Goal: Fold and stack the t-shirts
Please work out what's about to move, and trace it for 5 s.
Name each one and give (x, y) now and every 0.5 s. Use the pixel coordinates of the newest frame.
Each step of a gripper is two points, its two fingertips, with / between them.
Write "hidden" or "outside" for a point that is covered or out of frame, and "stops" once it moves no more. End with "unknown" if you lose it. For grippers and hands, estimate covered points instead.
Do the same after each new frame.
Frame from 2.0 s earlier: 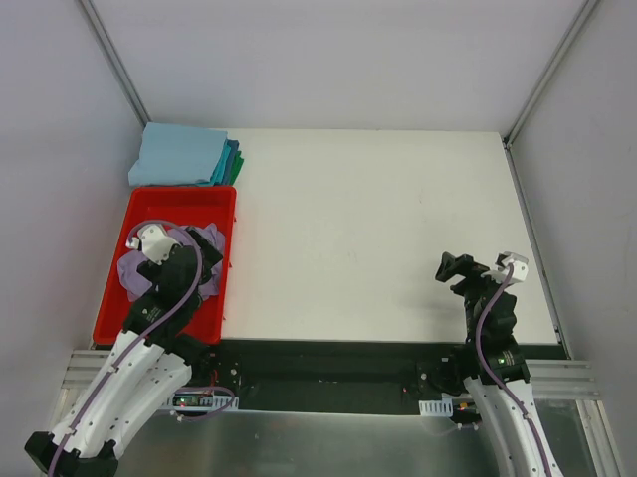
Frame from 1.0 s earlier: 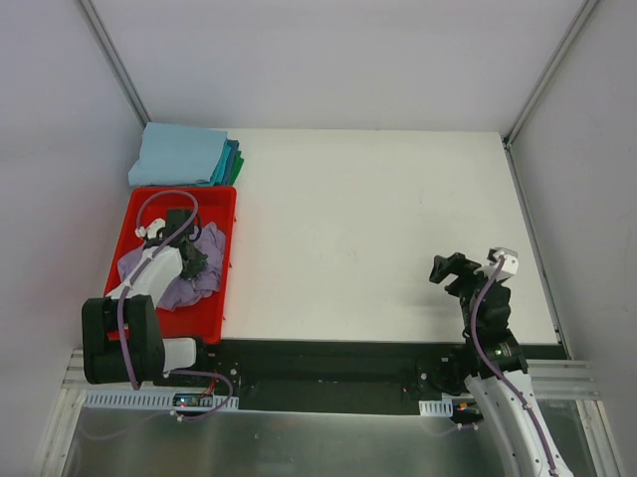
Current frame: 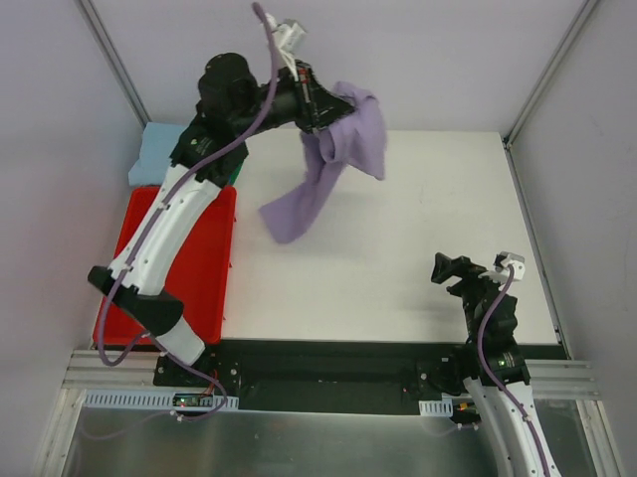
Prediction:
purple t-shirt: (332, 162) (366, 207) (357, 237) (357, 237) (357, 237) (357, 237) (354, 236) (354, 236) (353, 235) (348, 233) (340, 236)
robot's left gripper: (350, 102)/(351, 103) (301, 148)/(322, 149) (295, 195)/(326, 198) (365, 257)/(392, 273) (375, 258)/(398, 270) (375, 262)/(382, 267) (361, 261)/(370, 267) (369, 270)/(371, 271) (340, 249)/(341, 250) (263, 231)/(264, 231) (222, 231)/(223, 230)
robot's right gripper: (439, 254)/(469, 264) (445, 262)/(475, 274) (454, 264)/(484, 280) (468, 271)/(496, 293) (469, 271)/(496, 294) (469, 272)/(496, 294) (468, 272)/(496, 295) (468, 272)/(496, 295) (448, 272)/(479, 288) (409, 297)/(441, 306) (416, 300)/(448, 312)

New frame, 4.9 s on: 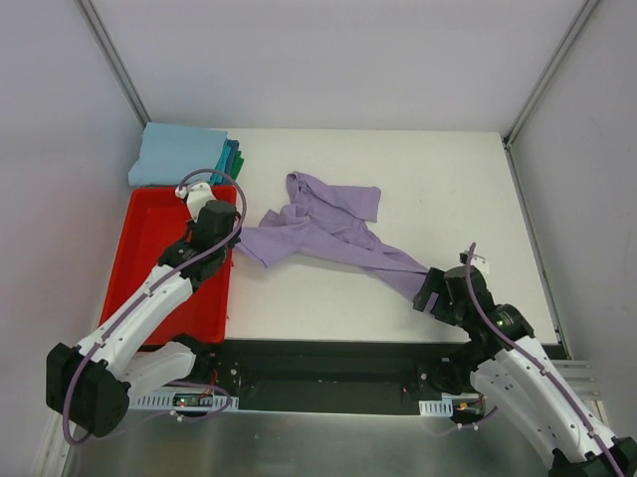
purple t-shirt: (340, 236) (340, 236) (340, 236) (340, 236) (340, 236) (340, 236) (340, 236) (340, 236) (344, 236) (371, 214) (340, 227)
robot's left gripper: (222, 231)/(223, 230) (220, 234)/(221, 234) (221, 236)/(222, 235) (224, 236)/(225, 235) (224, 236)/(225, 236) (225, 236)/(227, 236) (226, 236)/(227, 236) (227, 236)/(228, 236) (228, 226)/(229, 226) (208, 141)/(209, 140) (116, 93)/(117, 94)
robot's right gripper: (416, 300)/(448, 312) (427, 297)/(459, 313) (441, 279)/(471, 298) (435, 272)/(459, 290) (434, 265)/(458, 281) (430, 275)/(454, 290) (432, 273)/(452, 286) (438, 277)/(450, 284) (453, 272)/(453, 272) (523, 204)/(523, 204) outside

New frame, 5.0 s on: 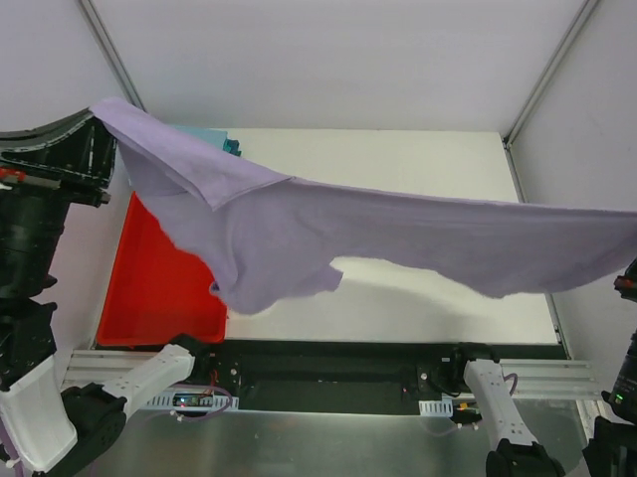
purple t-shirt: (339, 227) (364, 241) (370, 249) (370, 249) (370, 249) (371, 249) (372, 256) (372, 264) stops
robot's left gripper: (117, 94)/(118, 95) (236, 34)/(237, 34) (300, 149)/(301, 150) (302, 138)/(303, 138) (305, 138)/(306, 138) (296, 144)/(297, 144) (286, 177)/(287, 177) (288, 206)/(289, 206) (286, 225)/(287, 225) (284, 249)/(286, 249) (292, 225)/(293, 225)
robot's right gripper: outside (589, 134)/(589, 134) (489, 175)/(489, 175) (477, 173)/(477, 173) (479, 173)/(479, 173) (482, 174)/(482, 174) (490, 182)/(490, 182) (490, 185)/(490, 185) (494, 187)/(494, 187) (498, 210)/(532, 214) (399, 208)/(430, 206)

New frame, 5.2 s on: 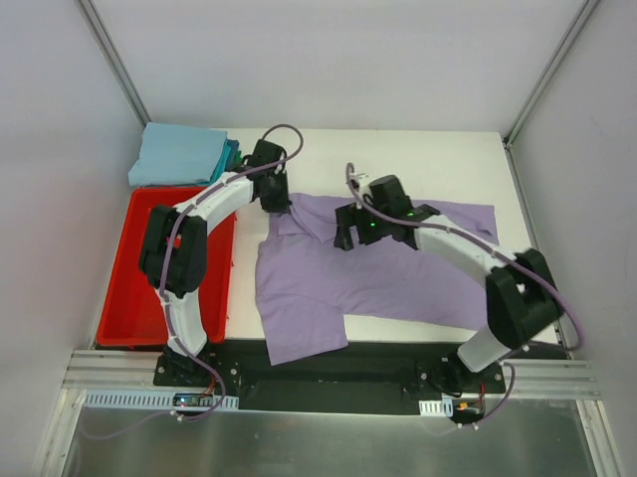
robot's left gripper: (290, 211)/(291, 211) (292, 215)/(293, 214) (292, 214)/(293, 214) (290, 220)/(291, 220) (293, 245)/(294, 245) (292, 267)/(293, 267) (271, 262)/(305, 261) (287, 219)/(317, 213) (274, 214)/(302, 205) (276, 206)/(304, 200) (270, 216)/(301, 213)
robot's right gripper: (336, 243)/(361, 234) (311, 242)/(325, 238) (318, 240)/(325, 238) (327, 234)/(327, 234) (341, 237)/(341, 237) (349, 254)/(350, 254) (352, 253)/(382, 244) (419, 210)/(448, 218) (449, 211)/(476, 221) (466, 212)/(495, 224) (464, 216)/(491, 232)

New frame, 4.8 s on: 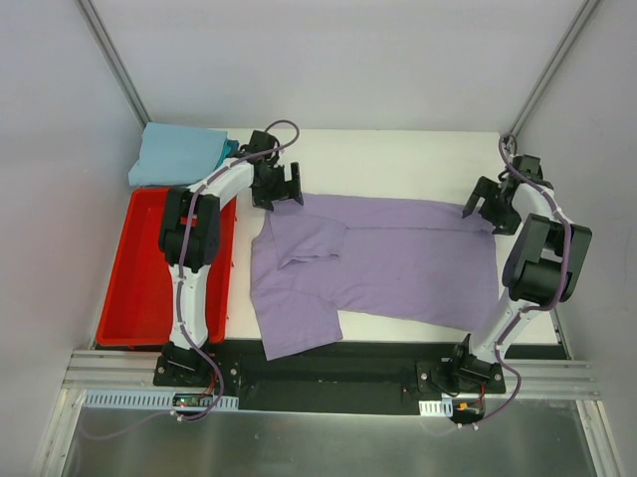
robot's left gripper: (275, 208)/(304, 202) (270, 237)/(302, 238) (273, 255)/(302, 262) (286, 252)/(289, 252) (276, 232)/(277, 232) (271, 215)/(272, 215) (268, 226)/(269, 226) (270, 240)/(271, 241) (282, 214)/(283, 214) (283, 219)/(284, 219) (282, 220)/(283, 219)
robot's right gripper: (466, 216)/(494, 231) (461, 214)/(485, 230) (462, 215)/(483, 231) (470, 219)/(478, 226) (480, 225)/(480, 225) (487, 225)/(487, 225) (486, 244)/(486, 244) (459, 239)/(486, 252) (328, 243)/(347, 235) (291, 244)/(304, 239) (294, 243)/(306, 238)

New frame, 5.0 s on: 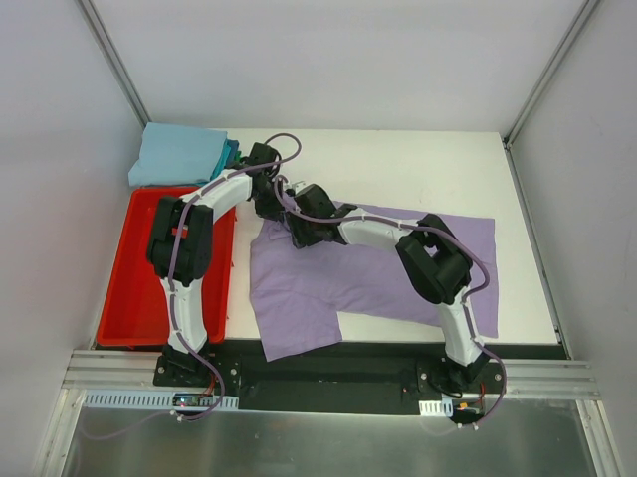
purple t-shirt: (364, 271) (364, 271) (364, 271) (364, 271) (364, 271) (364, 271) (371, 258) (370, 240) (368, 233) stops
robot's left gripper: (282, 220)/(283, 220) (281, 219)/(282, 219) (277, 231)/(278, 231) (277, 258)/(279, 258) (262, 260)/(294, 258) (290, 219)/(319, 216) (287, 211)/(313, 203) (291, 184)/(315, 175) (281, 196)/(313, 197) (258, 307)/(292, 305) (267, 312)/(289, 309)
robot's right gripper: (295, 243)/(306, 238) (306, 238)/(306, 238) (311, 238)/(311, 238) (323, 257)/(323, 257) (319, 270)/(345, 257) (421, 226)/(448, 239) (453, 211)/(478, 227) (459, 197)/(484, 211) (507, 194)/(531, 222) (478, 259)/(500, 287) (472, 267)/(494, 294)

